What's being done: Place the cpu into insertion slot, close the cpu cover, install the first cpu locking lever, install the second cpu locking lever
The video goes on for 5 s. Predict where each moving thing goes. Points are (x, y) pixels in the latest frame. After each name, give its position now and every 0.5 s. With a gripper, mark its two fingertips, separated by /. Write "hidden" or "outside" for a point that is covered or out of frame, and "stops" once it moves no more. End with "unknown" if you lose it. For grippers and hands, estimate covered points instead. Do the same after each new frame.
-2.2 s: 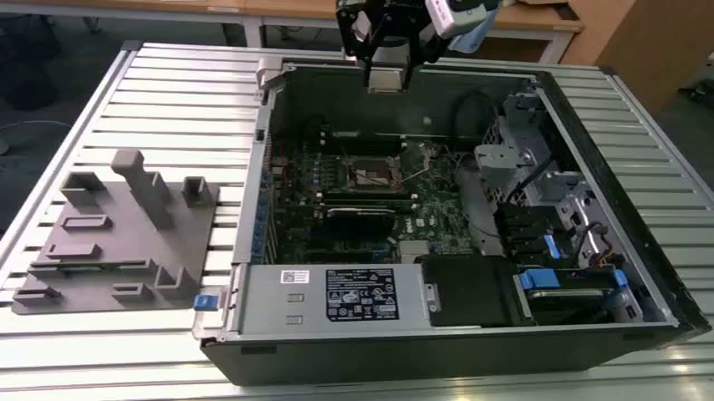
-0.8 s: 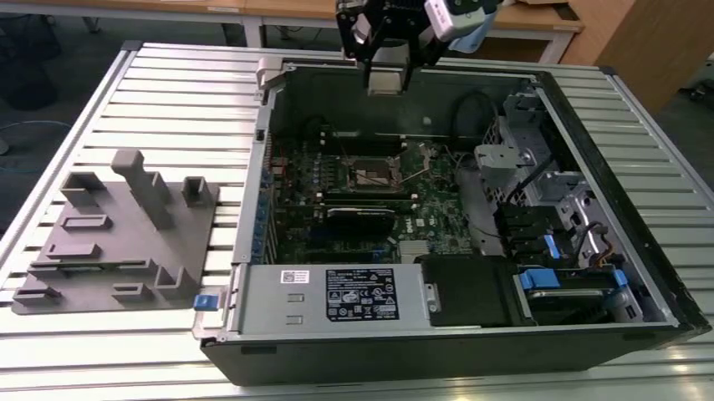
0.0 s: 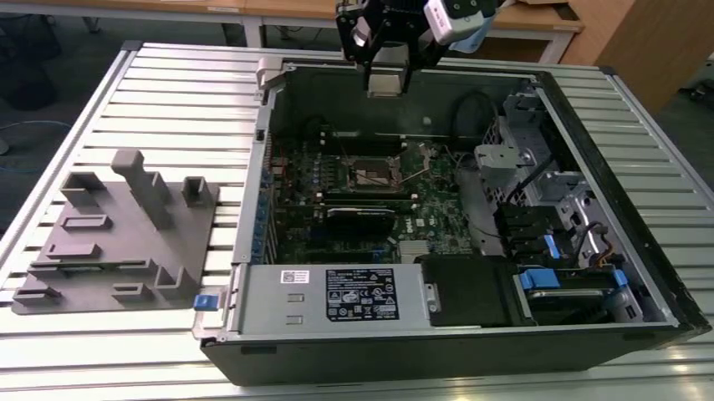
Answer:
silver square CPU chip: (385, 85) (385, 86) (384, 86) (384, 87) (384, 89) (384, 89) (384, 89) (384, 90) (382, 94) stops

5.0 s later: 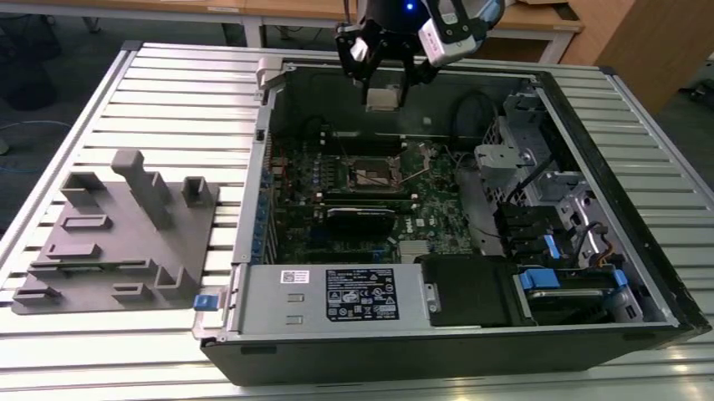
silver square CPU chip: (382, 99) (381, 104) (380, 108) (379, 111) (378, 113) (377, 116) (375, 121) (374, 124) stops
gripper: (397, 113)/(367, 112) (397, 117)/(366, 116) (396, 120)/(366, 119) (395, 123)/(366, 122) (394, 127)/(364, 126) (393, 128)/(364, 127) (392, 132)/(362, 131) (390, 136)/(361, 135) stops

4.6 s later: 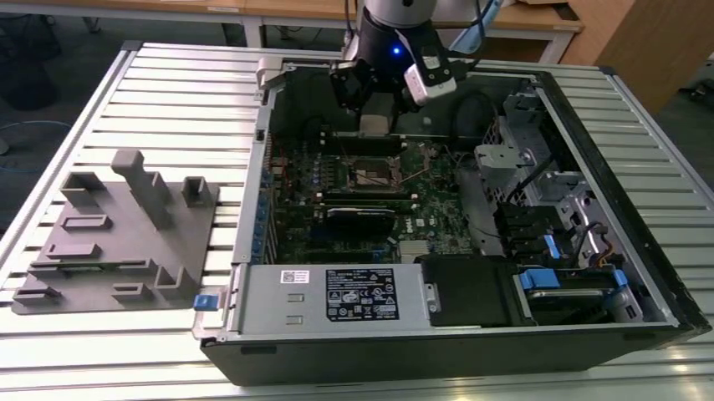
silver square CPU chip: (374, 126) (373, 131) (372, 135) (371, 138) (371, 140) (371, 142) (371, 143) stops
gripper: (389, 137)/(361, 136) (389, 140)/(360, 139) (388, 144)/(360, 143) (388, 147)/(360, 147) (387, 149)/(359, 149) (387, 149)/(359, 149) (386, 151)/(358, 151) (385, 155)/(358, 155) stops

